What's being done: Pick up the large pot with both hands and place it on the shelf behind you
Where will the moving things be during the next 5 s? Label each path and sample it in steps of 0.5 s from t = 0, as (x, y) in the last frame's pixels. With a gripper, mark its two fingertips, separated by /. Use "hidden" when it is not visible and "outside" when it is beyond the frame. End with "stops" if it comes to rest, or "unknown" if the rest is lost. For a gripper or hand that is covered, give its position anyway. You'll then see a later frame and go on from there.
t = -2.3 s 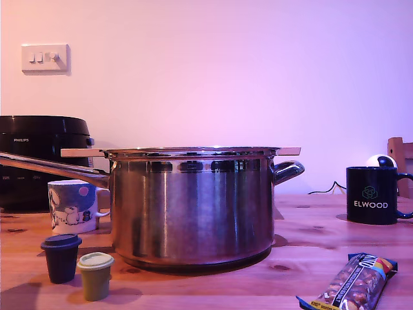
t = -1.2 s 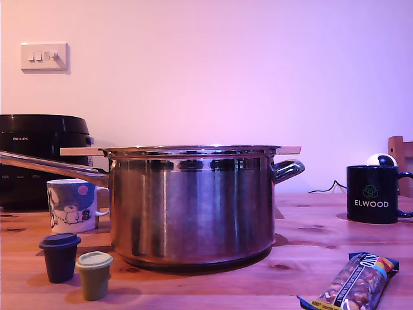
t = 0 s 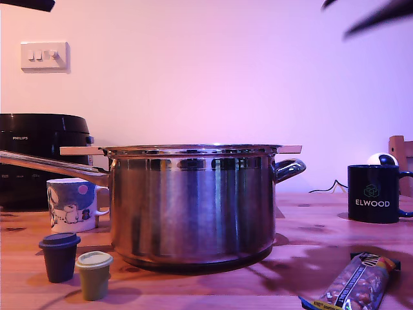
left gripper: (51, 9)/(46, 0) (53, 61)/(48, 50) (57, 111)/(53, 100) (64, 146)/(71, 139) (70, 160)/(83, 153) (70, 186)/(84, 175) stops
right gripper: (323, 8)/(345, 36) (310, 45)/(341, 74) (300, 74)/(338, 104) (298, 73)/(336, 103) (299, 75)/(336, 104) (304, 98)/(344, 121) (296, 148)/(336, 169) (289, 157)/(329, 175) (283, 165)/(323, 182) (280, 171)/(316, 186) (282, 174)/(310, 189)

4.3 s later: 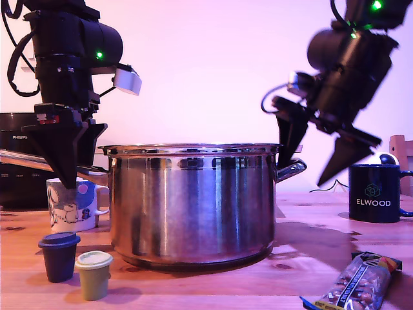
large stainless steel pot: (190, 203) (190, 203) (191, 203) (197, 204) (201, 205) (202, 205) (203, 206) (205, 206) (206, 202) (207, 197) (208, 183)
left gripper: (71, 189)/(86, 176) (71, 189)/(86, 176) (70, 189)/(86, 176) (72, 189)/(85, 177) (78, 189)/(88, 179) (84, 191)/(92, 182) (85, 196)/(91, 185) (86, 198)/(91, 186) (87, 195)/(92, 184) (85, 191)/(91, 179) (86, 179)/(92, 169)
right gripper: (279, 170)/(319, 185) (281, 173)/(312, 188) (284, 174)/(304, 189) (290, 175)/(300, 187) (293, 176)/(301, 186) (293, 176)/(302, 186) (294, 176)/(302, 186) (295, 176)/(304, 185) (297, 173)/(306, 183) (299, 169)/(307, 179) (299, 157)/(307, 167)

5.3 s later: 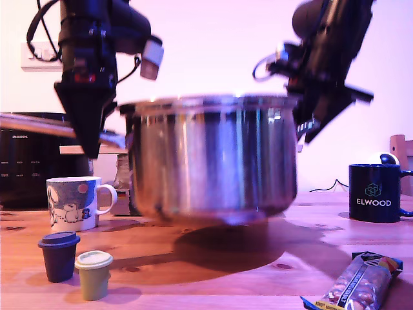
large stainless steel pot: (210, 157) (214, 130) (212, 105) (206, 82) (203, 72) (204, 70) (205, 67) (207, 64) (209, 77) (208, 89) (203, 92)
left gripper: (92, 158)/(97, 149) (104, 136)/(106, 128) (111, 105)/(112, 99) (111, 82)/(113, 76) (119, 75)/(118, 69) (121, 75)/(121, 69) (126, 75)/(125, 69) (131, 76)/(130, 69) (138, 89)/(137, 83) (141, 100)/(139, 93) (138, 103)/(136, 96)
right gripper: (299, 134)/(307, 143) (299, 108)/(307, 116) (294, 86)/(303, 94) (284, 61)/(292, 68) (278, 51)/(287, 57) (277, 49)/(286, 55) (277, 47)/(285, 51) (276, 44)/(284, 47) (274, 59)/(281, 61) (271, 72)/(278, 74) (263, 73)/(270, 75)

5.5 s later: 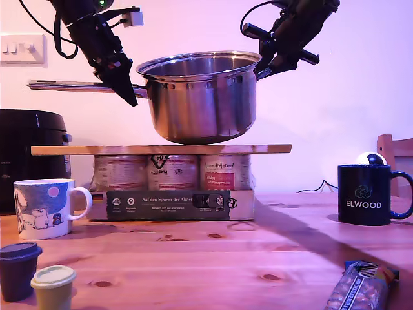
large stainless steel pot: (198, 96) (198, 96) (198, 98) (197, 100) (196, 101) (196, 101) (195, 102) (191, 103) (190, 105) stops
left gripper: (135, 106)/(134, 99) (135, 106)/(134, 100) (136, 106)/(134, 100) (135, 104)/(132, 99) (134, 103)/(129, 99) (134, 102)/(128, 98) (133, 103)/(127, 99) (127, 106)/(123, 102) (128, 107)/(126, 102) (128, 95)/(126, 92) (127, 75)/(124, 72)
right gripper: (256, 75)/(263, 77) (255, 76)/(263, 78) (255, 79)/(262, 82) (254, 82)/(262, 86) (253, 84)/(261, 89) (253, 85)/(261, 90) (253, 85)/(262, 91) (249, 91)/(260, 98) (246, 97)/(261, 104) (244, 97)/(260, 105) (247, 92)/(263, 99)

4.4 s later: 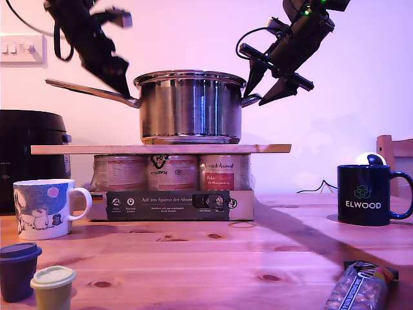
left gripper: (128, 98)/(127, 95) (125, 81)/(123, 77) (137, 45)/(131, 44) (146, 20)/(137, 20) (150, 13)/(143, 11) (155, 5)/(150, 3) (158, 6)/(154, 3) (159, 8)/(156, 5) outside outside outside
right gripper: (244, 97)/(259, 105) (246, 96)/(262, 103) (255, 71)/(268, 77) (263, 49)/(273, 54) (270, 34)/(276, 37) (276, 18)/(279, 21) (278, 10)/(281, 13) (278, 7)/(281, 10) outside outside outside

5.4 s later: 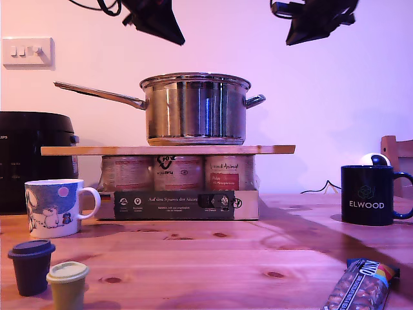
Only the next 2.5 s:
left gripper: (183, 44)/(179, 43) (189, 77)/(185, 76) (166, 6)/(163, 4) (117, 39)/(114, 38) outside outside
right gripper: (286, 43)/(288, 45) (291, 30)/(293, 33) (291, 30)/(293, 33) (288, 40)/(290, 43) (269, 18)/(271, 22) outside

